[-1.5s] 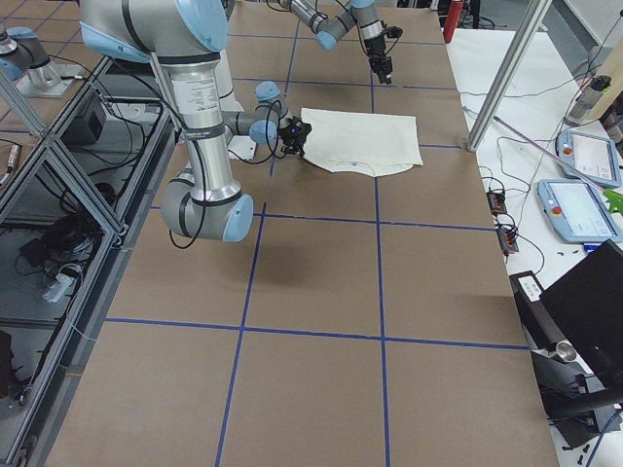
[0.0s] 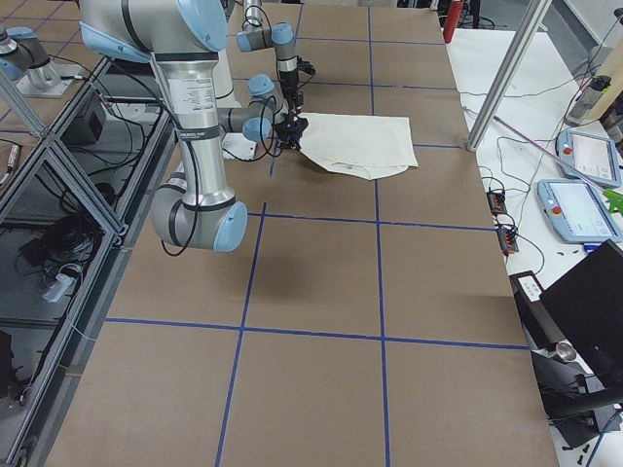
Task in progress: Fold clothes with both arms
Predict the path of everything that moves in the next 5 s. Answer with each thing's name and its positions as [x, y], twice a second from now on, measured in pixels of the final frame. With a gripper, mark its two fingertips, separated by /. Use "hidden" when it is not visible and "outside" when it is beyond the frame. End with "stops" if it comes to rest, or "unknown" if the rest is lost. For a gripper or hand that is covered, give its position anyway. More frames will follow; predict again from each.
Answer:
robot's left gripper: [291, 111]/[298, 115] [291, 114]/[297, 118] [295, 116]/[296, 116] [289, 101]/[289, 102] [275, 89]/[275, 89] [310, 91]/[310, 91] [337, 98]/[337, 98] [351, 105]/[351, 105] [361, 104]/[361, 104] [356, 96]/[359, 97] [347, 104]/[347, 104]
robot's right gripper: [299, 149]/[298, 150] [299, 149]/[299, 150] [299, 149]/[299, 150] [294, 145]/[294, 145] [285, 130]/[284, 131] [328, 124]/[327, 125] [355, 137]/[354, 137] [362, 144]/[362, 145] [368, 149]/[367, 150] [372, 151]/[371, 152] [373, 151]/[373, 151]

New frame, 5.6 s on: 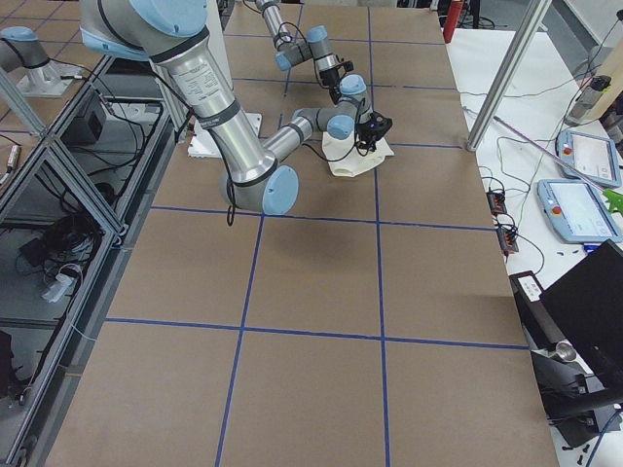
robot's left gripper: [340, 115]/[340, 115] [322, 123]/[322, 123] [311, 124]/[311, 124] [305, 113]/[305, 113] [314, 117]/[314, 117] [318, 125]/[318, 125] [321, 125]/[321, 125] [322, 121]/[322, 121] [331, 97]/[331, 97] [347, 50]/[347, 50] outside
robot's right gripper: [373, 150]/[373, 151] [373, 150]/[373, 150] [374, 151]/[374, 152] [375, 152]/[374, 153] [375, 152]/[374, 153] [376, 152]/[375, 152] [376, 152]/[375, 152] [376, 152]/[375, 153] [387, 149]/[376, 163] [397, 175]/[389, 198] [398, 234]/[401, 264]

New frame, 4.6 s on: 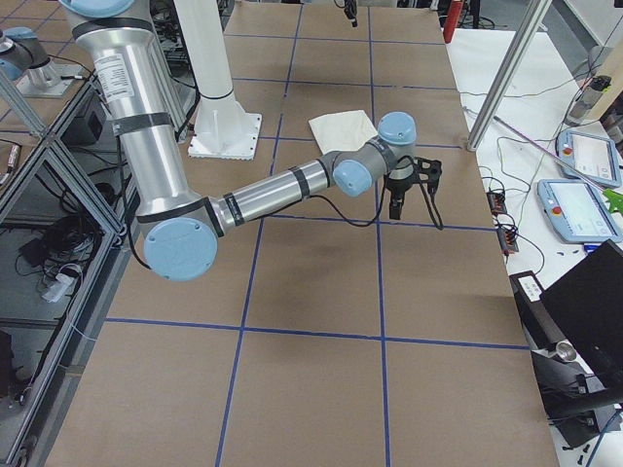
robot's left gripper: [353, 33]/[353, 33] outside outside outside outside outside outside outside outside/[336, 2] outside/[345, 3] outside/[347, 3]
robot's right gripper: [401, 189]/[396, 214] [393, 248]/[397, 279] [370, 260]/[372, 293] [353, 260]/[355, 292] [344, 264]/[345, 297] [344, 266]/[346, 298] [342, 267]/[343, 299] [341, 268]/[342, 300] [342, 268]/[345, 301] [341, 274]/[343, 307] [341, 277]/[342, 310]

